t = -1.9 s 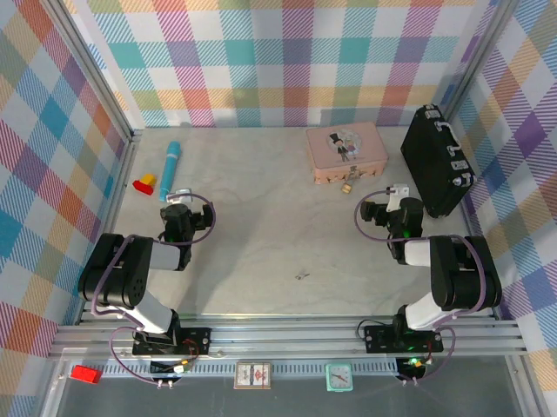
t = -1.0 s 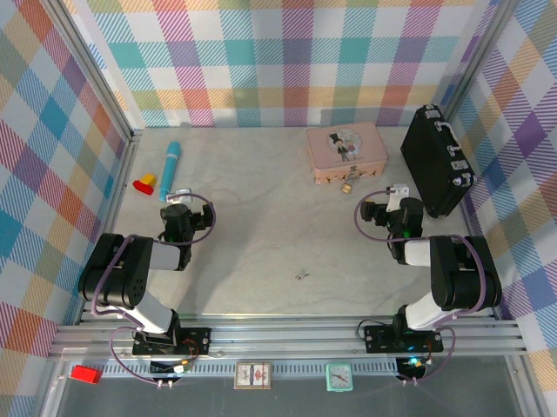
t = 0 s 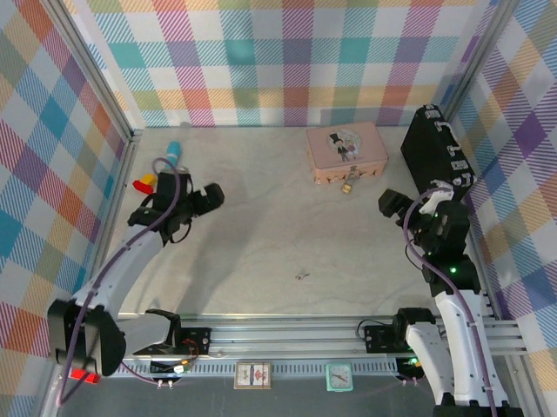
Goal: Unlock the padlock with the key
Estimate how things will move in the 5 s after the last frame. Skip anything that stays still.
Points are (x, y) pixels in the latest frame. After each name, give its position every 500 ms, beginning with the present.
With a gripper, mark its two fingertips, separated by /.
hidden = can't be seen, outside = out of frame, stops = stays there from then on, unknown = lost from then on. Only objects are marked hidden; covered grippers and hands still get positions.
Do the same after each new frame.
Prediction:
small metal key: (302, 276) (302, 276) (302, 276) (302, 276) hidden hidden hidden hidden hidden (323, 250) (324, 246)
robot's left gripper: (189, 206)/(217, 194) (239, 254)/(270, 261) (256, 263)/(285, 277) (229, 258)/(260, 271) (211, 256)/(243, 265) (210, 256)/(243, 264) (210, 256)/(243, 265) (210, 256)/(243, 265) (211, 256)/(243, 265) (220, 254)/(252, 261) (257, 249)/(285, 253)
robot's right gripper: (386, 191)/(412, 203) (369, 234)/(391, 250) (360, 256)/(374, 274) (317, 269)/(336, 282) (290, 271)/(302, 282) (291, 271)/(298, 280) (295, 273)/(301, 284) (298, 277)/(301, 283) (306, 278)/(307, 279) (315, 256)/(315, 256) (326, 248)/(326, 248)

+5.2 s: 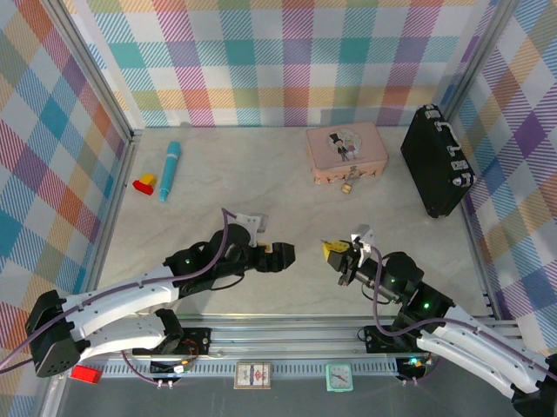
small metal key: (326, 242) (309, 240) (303, 235) (303, 235) (299, 237) (296, 239) (294, 239) (292, 240) (293, 240) (297, 234) (302, 222)
robot's left gripper: (269, 247)/(293, 249) (298, 237)/(310, 226) (300, 235)/(306, 224) (292, 229)/(298, 220) (295, 233)/(300, 224) (296, 232)/(299, 226) (293, 236)/(300, 226) (296, 236)/(301, 228) (293, 235)/(297, 230) (294, 234)/(295, 233) (292, 225)/(292, 225)
robot's right gripper: (324, 246)/(325, 245) (308, 243)/(308, 242) (300, 238)/(301, 237) (302, 237)/(302, 237) (298, 241)/(298, 240) (298, 240)/(298, 240) (299, 238)/(299, 238) (290, 239)/(290, 238) (294, 243)/(295, 242) (294, 243)/(294, 243) (297, 241)/(309, 232)

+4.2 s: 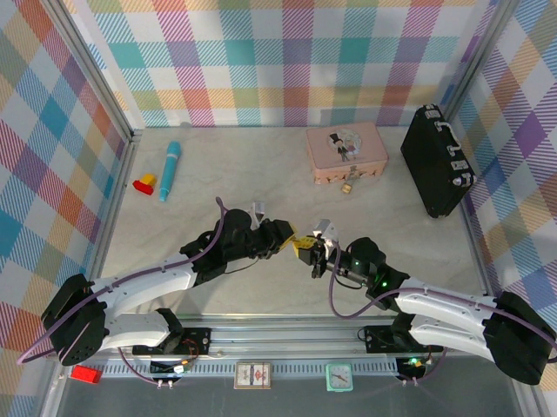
small metal key: (294, 241) (299, 229) (304, 218) (306, 206) (308, 203) (309, 202) (310, 203) (311, 204) (312, 205) stops
robot's left gripper: (294, 234)/(296, 231) (294, 233)/(294, 232) (294, 206)/(294, 206) (307, 202)/(307, 202) (309, 199)/(309, 199) (310, 197)/(310, 197) (312, 199)/(312, 198) stops
robot's right gripper: (294, 243)/(294, 243) (294, 243)/(294, 243) (306, 225)/(318, 222) (307, 208)/(309, 213) (308, 205)/(308, 207) (309, 203)/(309, 204) (311, 205)/(311, 206) (311, 204)/(311, 206) (312, 206)/(312, 207) stops

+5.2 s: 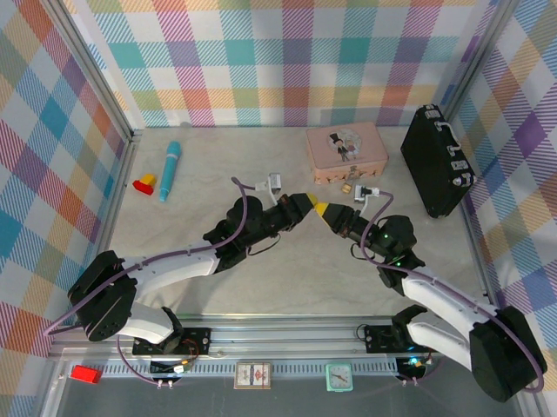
small metal key: (316, 206) (312, 214) (309, 222) (308, 220) (308, 215) (308, 211) (308, 211) (312, 211) (329, 208) (362, 221) (378, 235)
robot's left gripper: (316, 201)/(317, 200) (302, 209)/(310, 204) (304, 213)/(309, 212) (308, 213)/(308, 213) (305, 207)/(305, 207) (309, 205)/(310, 205) (310, 205)/(310, 205) (309, 204)/(309, 204) (301, 203)/(312, 197) (315, 190)/(337, 190) (336, 190)/(357, 195)
robot's right gripper: (316, 206)/(316, 206) (315, 216)/(315, 216) (312, 222)/(312, 222) (312, 222)/(312, 222) (314, 212)/(317, 213) (310, 211)/(311, 212) (309, 213)/(310, 213) (309, 213)/(310, 214) (323, 209)/(323, 209) (370, 225)/(371, 225) (386, 240)/(386, 240)

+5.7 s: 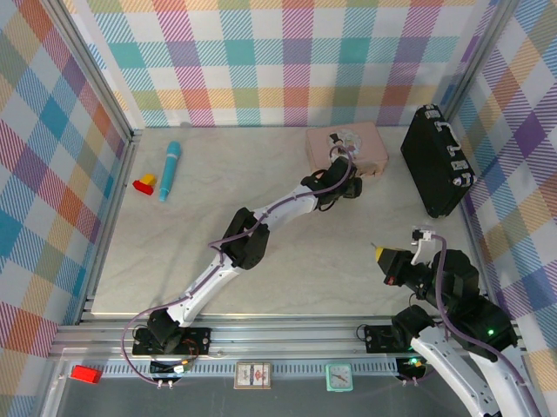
small metal key: (375, 247) (372, 248) (366, 250) (355, 253) (343, 255) (326, 255) (313, 250) (311, 244) stops
brass padlock: hidden hidden hidden hidden hidden hidden (296, 231) (302, 233) (305, 234) stops
pink tin box: (346, 152) (346, 152) (343, 154) (322, 166) (301, 178) (290, 186) (288, 192) (293, 194) (296, 195) stops
robot's left gripper: (338, 183)/(355, 184) (344, 183)/(352, 183) (347, 186)/(350, 185) (326, 198)/(329, 197) (306, 212)/(309, 211) (291, 225)/(293, 223) (298, 228)/(300, 226) (303, 230)/(305, 228) (305, 231)/(307, 229) stops
robot's right gripper: (378, 248)/(378, 248) (376, 251)/(376, 251) (370, 252)/(370, 252) (357, 256)/(358, 256) (346, 256)/(346, 257) (330, 255)/(330, 256) (312, 251)/(313, 252) (313, 245)/(314, 246) stops

